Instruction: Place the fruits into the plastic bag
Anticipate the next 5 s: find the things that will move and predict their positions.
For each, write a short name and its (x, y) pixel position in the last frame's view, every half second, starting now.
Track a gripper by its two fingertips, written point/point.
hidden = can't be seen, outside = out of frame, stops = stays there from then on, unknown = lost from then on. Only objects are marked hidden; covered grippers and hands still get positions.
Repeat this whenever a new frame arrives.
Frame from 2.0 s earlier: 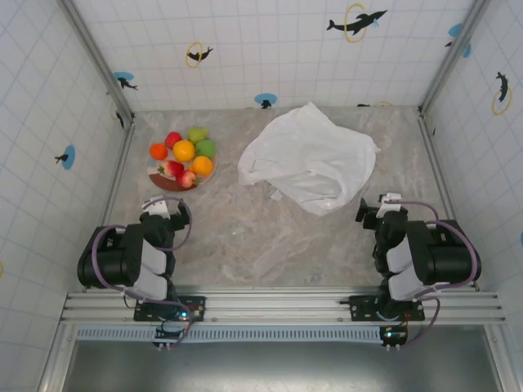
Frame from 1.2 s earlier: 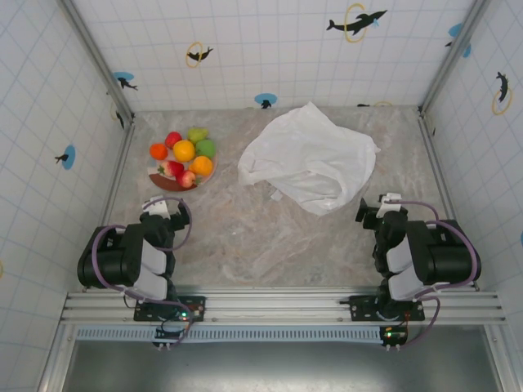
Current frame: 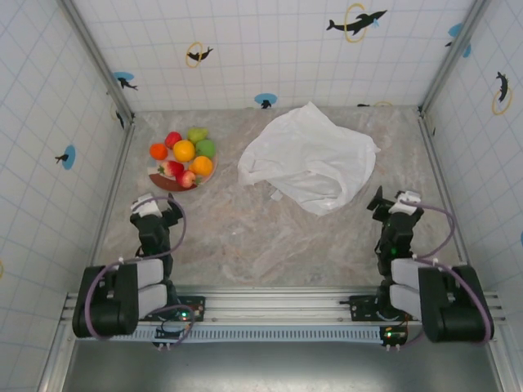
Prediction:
white plastic bag: (311, 158) (311, 158) (311, 158) (311, 158) (311, 158) (311, 157) (313, 158) (319, 169) (319, 175) (319, 179) (321, 182)
robot's left gripper: (143, 204)/(169, 194) (140, 187)/(160, 170) (170, 181)/(186, 165) (211, 179)/(233, 172) (224, 186)/(246, 182) (221, 188)/(244, 183) (220, 188)/(243, 184) (233, 192)/(255, 189) (254, 196)/(280, 205) (266, 181)/(288, 193) (283, 180)/(283, 180)
robot's right gripper: (381, 187)/(410, 197) (388, 176)/(415, 190) (340, 174)/(370, 172) (308, 187)/(335, 172) (302, 181)/(322, 162) (309, 170)/(320, 157) (316, 163)/(316, 163) (335, 148)/(335, 148) (330, 155)/(330, 155) (328, 158)/(328, 158) (324, 167)/(324, 167)

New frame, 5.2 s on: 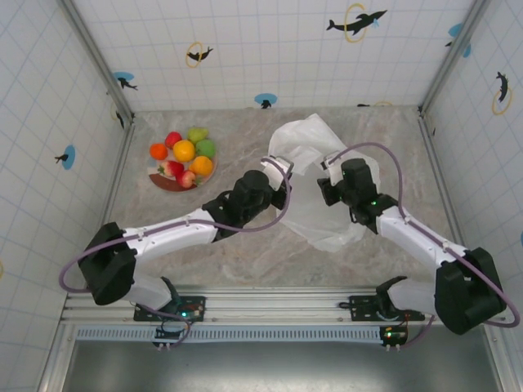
white plastic bag: (322, 184) (322, 191) (317, 189) (312, 187) (316, 184) (321, 192) (319, 203) stops
robot's left gripper: (290, 175)/(290, 175) (272, 173)/(281, 176) (248, 193)/(272, 201) (245, 201)/(268, 208) (268, 200)/(268, 200) (257, 207)/(271, 211) (255, 206)/(279, 221) (271, 202)/(293, 221) (284, 194)/(284, 195) (275, 172)/(275, 172) (277, 184)/(279, 185)
robot's right gripper: (318, 181)/(329, 175) (325, 174)/(325, 174) (325, 163)/(325, 163) (322, 158)/(322, 158) (337, 148)/(337, 148) (339, 157)/(339, 157) (325, 166)/(325, 166) (321, 167)/(321, 167) (326, 173)/(326, 173) (335, 165)/(335, 165) (336, 162)/(336, 162)

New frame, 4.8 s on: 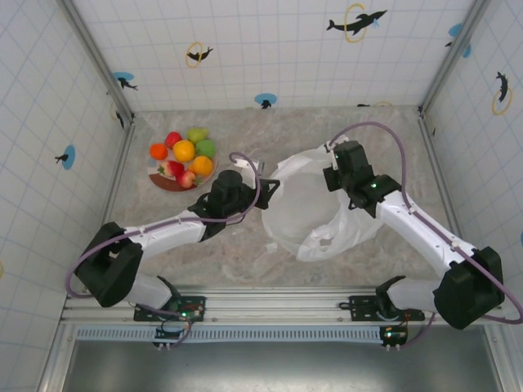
white plastic bag: (320, 205) (320, 200) (318, 201) (314, 201) stops
pink-red strawberry: (187, 179) (187, 179) (187, 179) (187, 179) (187, 179) (187, 179) (187, 179) (187, 179) (187, 179) (196, 179) (237, 185)
robot's left gripper: (278, 183)/(278, 183) (269, 184)/(284, 188) (241, 176)/(265, 181) (173, 172)/(197, 159) (167, 182)/(187, 166) (172, 189)/(190, 172) (177, 184)/(192, 170) (178, 186)/(193, 173) (180, 187)/(192, 176) (181, 194)/(193, 183) (256, 190)/(271, 190)
robot's right gripper: (335, 165)/(335, 165) (331, 168)/(331, 168) (325, 171)/(325, 171) (319, 170)/(319, 170) (315, 168)/(315, 168) (314, 170)/(314, 170) (313, 172)/(313, 172) (313, 173)/(313, 173) (313, 173)/(313, 173) (315, 173)/(315, 173) (318, 173)/(318, 173)

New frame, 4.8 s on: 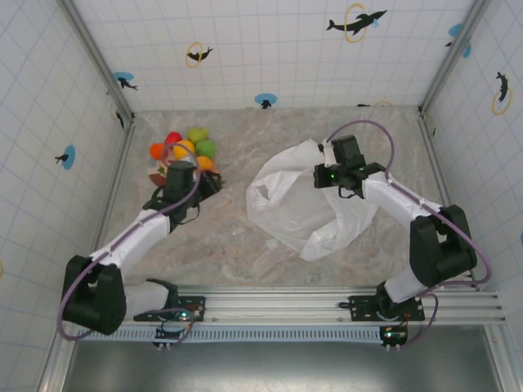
white plastic bag: (311, 200) (314, 198) (308, 189) (303, 193) (300, 193) (305, 196) (312, 200) stops
pink-red strawberry: (211, 180) (276, 194) (305, 196) (307, 195) (309, 195) (314, 197) (320, 200) (325, 198) (328, 196) stops
robot's left gripper: (205, 185)/(219, 177) (289, 199)/(304, 204) (297, 194)/(313, 202) (296, 193)/(311, 202) (302, 189)/(319, 195) (295, 192)/(316, 200) (300, 199)/(318, 208) (286, 186)/(303, 196) (203, 167)/(223, 160) (161, 180)/(178, 164) (162, 185)/(178, 169)

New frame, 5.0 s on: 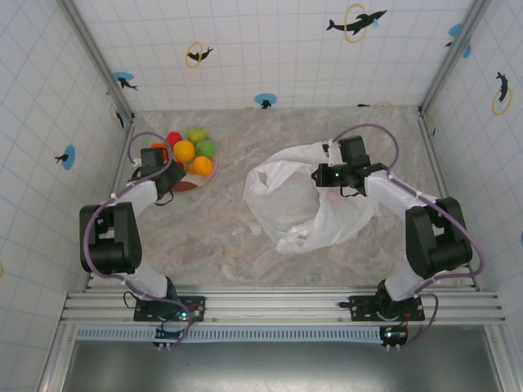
white plastic bag: (311, 198) (311, 198) (311, 198) (311, 198) (311, 198) (307, 196) (303, 194) (298, 189) stops
pink-red strawberry: (330, 194) (330, 194) (330, 194) (330, 194) (330, 194) (325, 194) (319, 193) (313, 193) stops
red strawberry: (172, 168) (172, 168) hidden hidden hidden hidden (287, 195) (293, 192) (299, 188) (298, 186) (295, 186)
robot's left gripper: (162, 185)/(178, 169) (161, 181)/(177, 168) (162, 177)/(177, 164) (163, 176)/(178, 165) (164, 174)/(175, 165) (165, 184)/(175, 174) (246, 185)/(259, 183) (280, 195)/(293, 197) (285, 186)/(299, 187) (285, 179)/(298, 180) (285, 182)/(304, 182)
robot's right gripper: (312, 176)/(312, 176) (310, 177)/(310, 177) (309, 180)/(309, 180) (309, 181)/(309, 181) (308, 181)/(309, 181) (308, 181)/(308, 181) (302, 176)/(302, 176) (301, 172)/(301, 172) (296, 164)/(296, 164) stops

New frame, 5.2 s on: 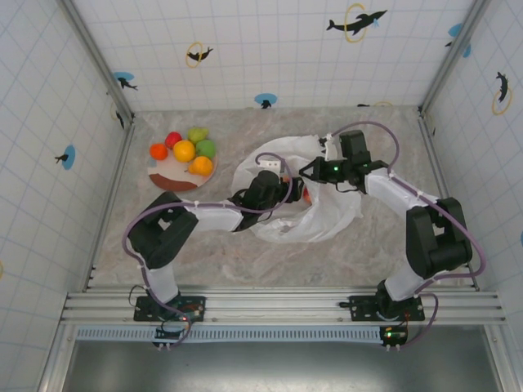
yellow-orange fruit: (202, 166) (202, 166) hidden hidden hidden (202, 166) (202, 166) (203, 166) (203, 169) (226, 170) (281, 200)
robot's left gripper: (284, 180)/(303, 180) (283, 187)/(301, 190) (252, 169)/(271, 171) (196, 170)/(220, 163) (192, 160)/(218, 160) (192, 155)/(216, 159) (193, 161)/(215, 166) (192, 162)/(213, 166) (189, 169)/(207, 172) (220, 166)/(238, 166) (275, 195)/(291, 199)

